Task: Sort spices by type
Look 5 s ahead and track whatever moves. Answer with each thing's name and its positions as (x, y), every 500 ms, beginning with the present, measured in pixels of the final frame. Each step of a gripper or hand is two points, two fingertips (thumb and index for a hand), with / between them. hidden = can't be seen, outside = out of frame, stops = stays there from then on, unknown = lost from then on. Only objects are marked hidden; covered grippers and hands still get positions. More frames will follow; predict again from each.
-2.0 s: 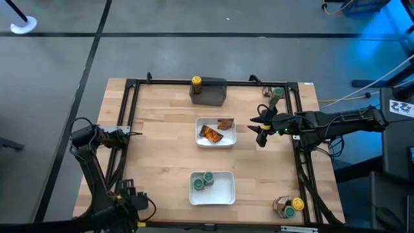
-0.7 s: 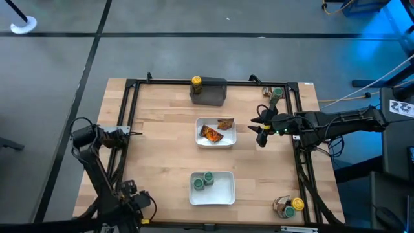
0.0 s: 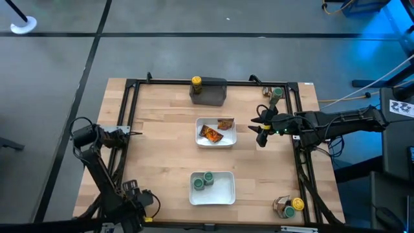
human hand: outside outside outside outside outside (172, 227)/(180, 230) (173, 224)/(180, 230) (173, 220)/(179, 230) (173, 219)/(179, 229) (171, 219)/(178, 229) (168, 220)/(175, 230)
robot's left gripper: (140, 198)/(142, 208) (146, 185)/(149, 194) (168, 152)/(170, 162) (179, 120)/(184, 128) (192, 94)/(197, 101) (200, 84)/(205, 91) (198, 90)/(202, 96) (196, 92)/(200, 98) (195, 91)/(200, 99) (195, 89)/(201, 98) (194, 81)/(200, 90)

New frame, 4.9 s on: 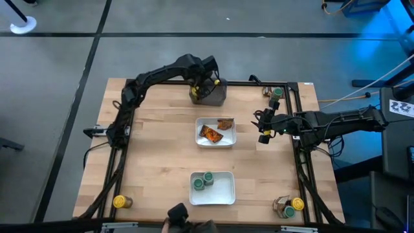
robot's left gripper: (194, 82)/(200, 91) (190, 91)/(196, 102) (185, 122)/(191, 134) (169, 157)/(172, 171) (144, 180)/(147, 195) (140, 193)/(146, 205) (161, 185)/(166, 199) (166, 182)/(171, 196) (175, 173)/(181, 187) (181, 164)/(187, 177) (182, 163)/(188, 176)
robot's right gripper: (251, 121)/(254, 114) (251, 121)/(254, 114) (252, 121)/(254, 114) (252, 121)/(254, 114) (252, 121)/(254, 114) (250, 126)/(252, 119) (261, 165)/(258, 156) (272, 189)/(269, 180) (285, 201)/(283, 192) (289, 209)/(285, 200) (286, 209)/(282, 201)

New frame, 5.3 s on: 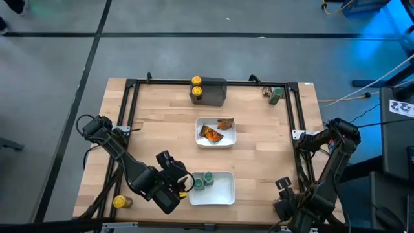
brown spice packet: (281, 204) (281, 204) (278, 203) (267, 183) (241, 145) hidden hidden hidden (220, 131) (222, 130) (223, 129)
robot's left gripper: (182, 163)/(188, 176) (182, 163)/(188, 176) (182, 163)/(188, 176) (182, 164)/(188, 177) (182, 165)/(187, 178) (178, 169)/(183, 183) stops
robot's right gripper: (285, 207)/(282, 200) (283, 205)/(281, 201) (283, 202)/(282, 201) (271, 179)/(271, 179) (247, 138)/(247, 138) (231, 122)/(231, 122) (228, 126)/(228, 126) (227, 128)/(227, 128) (226, 126)/(226, 126) (226, 127)/(226, 126) (226, 126)/(226, 120)

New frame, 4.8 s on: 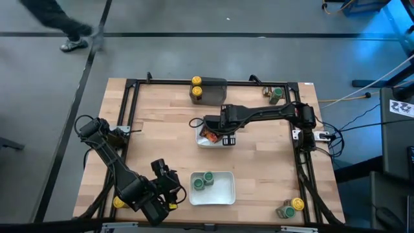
robot's left gripper: (177, 172)/(182, 186) (177, 172)/(182, 186) (179, 169)/(183, 183) (185, 154)/(190, 167) (184, 134)/(187, 147) (182, 115)/(185, 129) (171, 109)/(174, 121) (171, 111)/(173, 123) (174, 110)/(176, 123) stops
robot's right gripper: (226, 128)/(226, 123) (233, 124)/(233, 118) (253, 114)/(255, 107) (266, 110)/(269, 104) (263, 99)/(266, 94) (274, 85)/(278, 81) (273, 88)/(283, 80) (273, 92)/(284, 85) (271, 94)/(282, 89) (271, 97)/(282, 93) (270, 97)/(279, 93)

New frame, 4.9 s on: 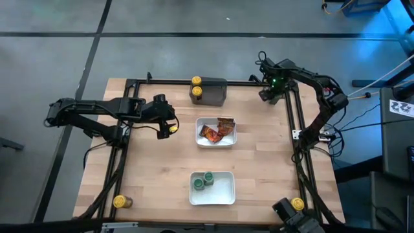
green-lidded spice jar: (276, 96) (275, 95) (274, 95) (274, 95) (269, 93) (256, 101) (243, 127) (235, 159) (227, 179) (222, 182) (220, 181)
robot's left gripper: (175, 111)/(176, 123) (175, 111)/(176, 123) (175, 111)/(176, 124) (175, 111)/(176, 124) (175, 111)/(176, 124) (175, 111)/(176, 124) (175, 115)/(177, 128) (178, 130)/(180, 142) (180, 135)/(182, 147) (180, 137)/(181, 150) (179, 139)/(181, 152)
robot's right gripper: (272, 99)/(280, 95) (270, 97)/(278, 93) (268, 97)/(279, 92) (269, 95)/(277, 92) (266, 94)/(273, 89) (254, 101)/(260, 95) (243, 130)/(245, 121) (239, 161)/(239, 151) (230, 185)/(227, 173) (225, 187)/(224, 176) (222, 185)/(221, 174)

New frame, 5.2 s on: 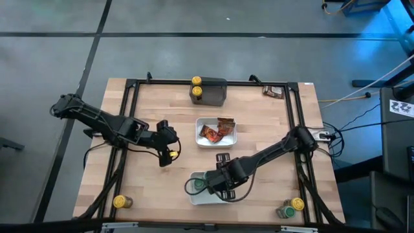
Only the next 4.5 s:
robot's right gripper: (221, 183)/(219, 173) (219, 183)/(218, 172) (221, 183)/(219, 171) (228, 184)/(227, 171) (242, 182)/(242, 169) (251, 195)/(250, 175) (257, 207)/(259, 188) (280, 217)/(279, 197) (288, 221)/(287, 201) (287, 223)/(286, 203)

